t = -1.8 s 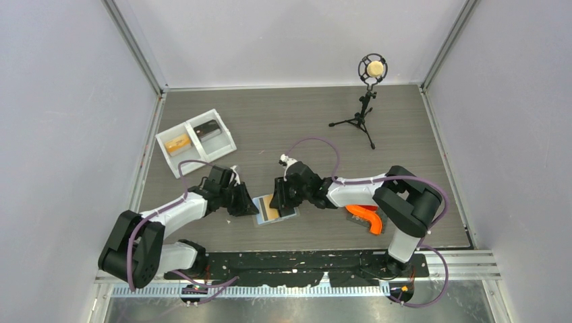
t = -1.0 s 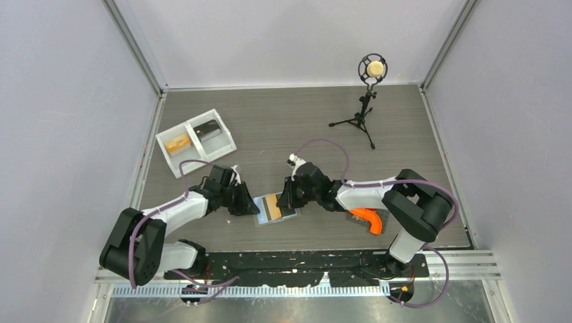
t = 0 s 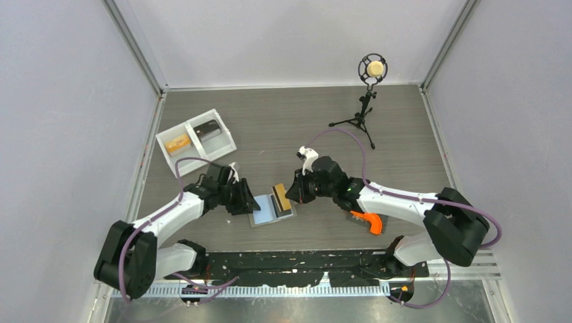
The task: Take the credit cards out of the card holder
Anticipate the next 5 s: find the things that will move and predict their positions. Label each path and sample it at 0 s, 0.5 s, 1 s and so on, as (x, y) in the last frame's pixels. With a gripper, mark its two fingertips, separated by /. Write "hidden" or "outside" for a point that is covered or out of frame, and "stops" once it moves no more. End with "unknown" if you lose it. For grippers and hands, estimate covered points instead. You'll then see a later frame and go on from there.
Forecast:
gold credit card: (282, 198) hidden hidden hidden (278, 190) (261, 179) (204, 131) (178, 129) (178, 138) stops
robot's left gripper: (253, 210)/(259, 207) (254, 191)/(266, 184) (262, 199)/(271, 189) (268, 193)/(269, 192) (269, 189)/(269, 189) (264, 188)/(264, 188) (204, 133)/(204, 133) (173, 126)/(173, 126) (169, 134)/(169, 134) stops
robot's right gripper: (286, 196)/(287, 196) (282, 199)/(283, 198) (280, 200)/(281, 200) (277, 203)/(278, 201) (288, 211)/(293, 201) (293, 205)/(299, 196) (287, 209)/(302, 191) (285, 210)/(302, 191) (286, 209)/(302, 188) stops

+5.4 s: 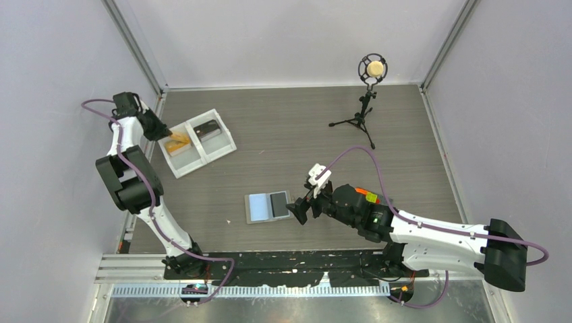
robot's left gripper: (169, 134)/(171, 132) (168, 136)/(171, 133) (165, 135)/(169, 132) (171, 129)/(176, 125) (223, 165)/(229, 163) (251, 196)/(256, 194) (254, 202)/(258, 200) (253, 207)/(257, 205) stops
robot's right gripper: (287, 205)/(304, 185) (288, 204)/(305, 184) (288, 202)/(306, 183) (287, 196)/(307, 181) (289, 197)/(312, 187) (286, 202)/(297, 197) (281, 202)/(289, 199) (279, 202)/(286, 201) stops

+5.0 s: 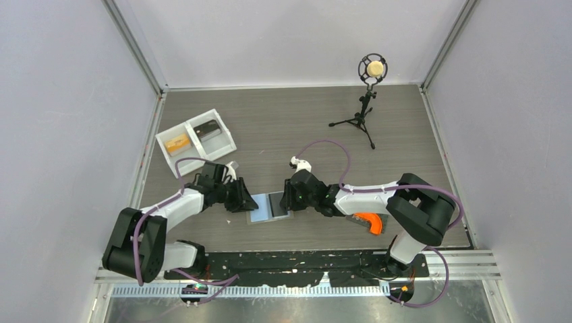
black credit card: (279, 204) (278, 204) (278, 204) (278, 204) (278, 204) (276, 205) (269, 205) (267, 202) stops
robot's left gripper: (254, 208)/(258, 206) (261, 202)/(265, 200) (266, 200)/(270, 198) (268, 202)/(271, 200) (270, 202)/(270, 202) (269, 203)/(269, 202) (265, 203)/(265, 203) (258, 200)/(258, 200) (257, 194)/(257, 194) (259, 194)/(259, 194) (253, 196)/(258, 193)
robot's right gripper: (281, 204)/(286, 203) (281, 204)/(285, 203) (281, 204)/(285, 204) (281, 204)/(285, 204) (282, 204)/(285, 204) (283, 203)/(286, 203) (287, 204)/(290, 204) (289, 193)/(293, 191) (273, 213)/(277, 201) (266, 213)/(270, 201) (270, 204)/(270, 203)

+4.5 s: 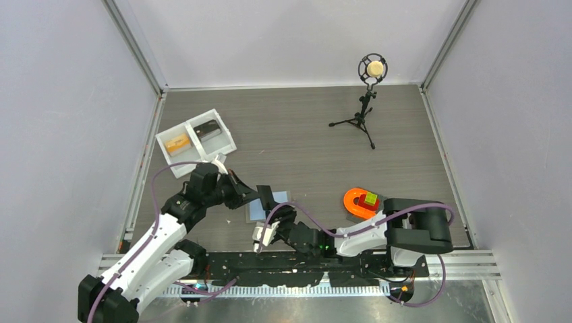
black credit card: (265, 197) (267, 199) (269, 200) (273, 197) (278, 192) (278, 187) (277, 181) (248, 159) (217, 135) (201, 122) (204, 122)
robot's left gripper: (259, 195)/(259, 194) (251, 194)/(257, 191) (244, 187)/(251, 185) (253, 189)/(260, 189) (259, 184)/(265, 185) (265, 185)/(269, 185) (268, 182)/(268, 182) (247, 157)/(247, 157) (207, 124)/(207, 124) (198, 123)/(198, 123) (199, 122)/(200, 122)
robot's right gripper: (266, 211)/(269, 201) (270, 204)/(271, 203) (275, 202)/(276, 202) (287, 190)/(287, 189) (286, 192)/(286, 192) (285, 187)/(285, 187) (286, 183)/(286, 182) (292, 185)/(300, 172) (297, 184)/(306, 172) (295, 185)/(305, 175) (292, 184)/(303, 176)

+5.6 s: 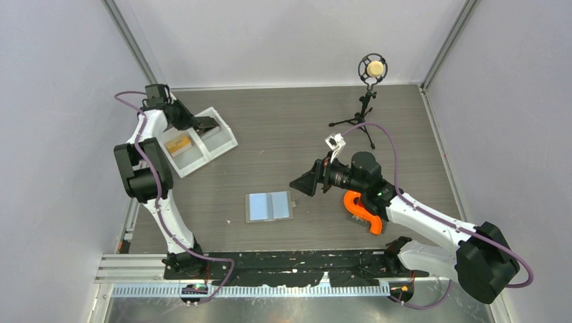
robot's left gripper: (198, 123)/(199, 121) (194, 123)/(198, 120) (195, 122)/(199, 117) (225, 164)/(230, 161) (241, 201)/(246, 198) (246, 206)/(250, 203) (247, 210)/(251, 207) stops
robot's right gripper: (291, 183)/(302, 176) (293, 183)/(306, 176) (299, 180)/(316, 175) (299, 191)/(313, 190) (277, 210)/(291, 207) (274, 213)/(288, 210) (275, 209)/(289, 206) (272, 208)/(285, 206) (262, 202)/(273, 201) (264, 202)/(266, 202) (261, 204)/(268, 203)

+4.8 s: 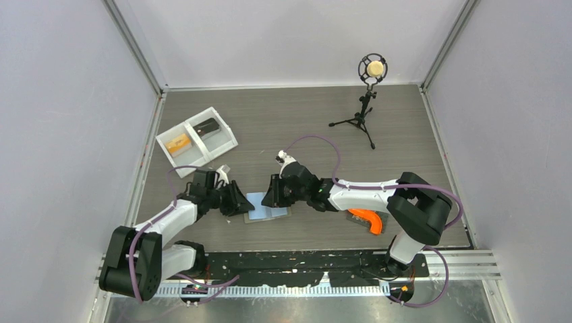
card holder with blue sleeves: (267, 207) (266, 206) (267, 205) (268, 205) (266, 205) (266, 205) (266, 205) (266, 204) (260, 201) stops
robot's left gripper: (250, 209)/(254, 207) (245, 212)/(249, 210) (246, 213)/(249, 212) (247, 213)/(250, 211) (248, 211)/(251, 210) (249, 211)/(252, 209) (246, 207)/(250, 204) (239, 199)/(244, 197) (236, 198)/(240, 195) (231, 204)/(236, 200) (230, 202)/(236, 198)
robot's right gripper: (262, 203)/(266, 203) (270, 204)/(282, 202) (276, 201)/(288, 199) (276, 203)/(288, 202) (272, 203)/(282, 202) (266, 205)/(275, 205) (256, 205)/(268, 204) (258, 206)/(271, 204) (249, 202)/(260, 200) (242, 196)/(253, 194) (248, 190)/(257, 189)

